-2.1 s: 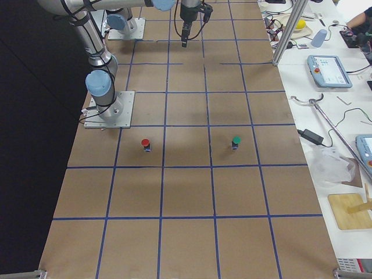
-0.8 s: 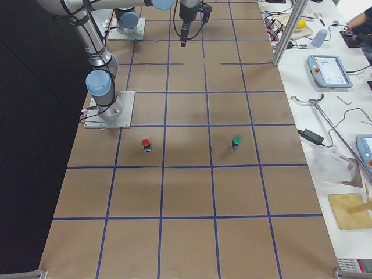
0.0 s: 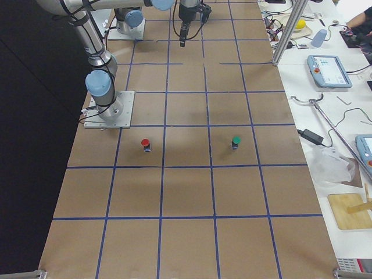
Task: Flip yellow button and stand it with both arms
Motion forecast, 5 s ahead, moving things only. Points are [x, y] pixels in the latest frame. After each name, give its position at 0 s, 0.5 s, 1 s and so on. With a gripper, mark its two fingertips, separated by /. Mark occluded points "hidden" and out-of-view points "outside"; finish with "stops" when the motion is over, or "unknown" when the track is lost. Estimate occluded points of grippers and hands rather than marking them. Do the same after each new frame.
robot's left gripper: [198, 4]/[190, 6] [195, 10]/[187, 12] [193, 10]/[188, 11] [194, 8]/[189, 10] [194, 9]/[191, 10] [197, 14]/[194, 14] [200, 20]/[197, 19] [202, 28]/[199, 24] [202, 27]/[199, 23] [200, 25]/[196, 20] [200, 23]/[197, 18]
robot's right gripper: [186, 36]/[182, 47] [186, 36]/[183, 47] [187, 36]/[183, 47] [187, 36]/[183, 47] [186, 36]/[183, 47] [186, 36]/[183, 47] [188, 36]/[184, 47] [200, 23]/[190, 38] [206, 13]/[194, 28] [210, 14]/[197, 28] [210, 15]/[197, 28]

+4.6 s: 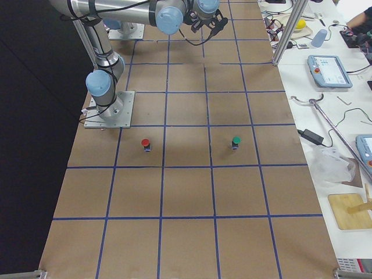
yellow push button: hidden hidden hidden hidden hidden hidden hidden hidden [192, 86] [191, 104] [191, 122]
robot's left gripper: [200, 24]/[197, 18] [200, 23]/[197, 18] [200, 23]/[196, 19] [200, 23]/[196, 18] [200, 23]/[196, 18] [201, 26]/[192, 12] [196, 27]/[188, 13] [190, 21]/[184, 10] [188, 12]/[185, 9] outside/[184, 2] outside
robot's right gripper: [210, 15]/[197, 29] [209, 15]/[197, 27] [210, 16]/[198, 28] [209, 17]/[199, 26] [207, 19]/[202, 24] [209, 20]/[203, 25] [211, 30]/[206, 36] [201, 56]/[198, 62] [199, 86]/[198, 92] [194, 111]/[194, 118] [195, 117]/[196, 124]

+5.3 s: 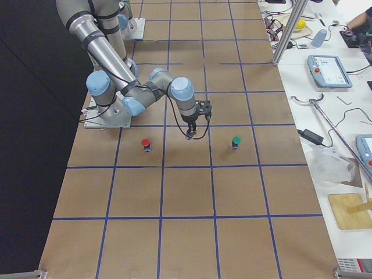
yellow push button: [191, 135] [192, 139] [193, 141] [195, 140] [195, 140] stops
robot's right gripper: [194, 125]/[194, 132] [195, 134]/[195, 141] [197, 132]/[197, 139] [197, 133]/[197, 140] [197, 134]/[197, 141] [197, 135]/[197, 142] [197, 135]/[196, 143] [196, 133]/[195, 146] [190, 120]/[189, 136] [187, 84]/[185, 99] [185, 48]/[182, 61]

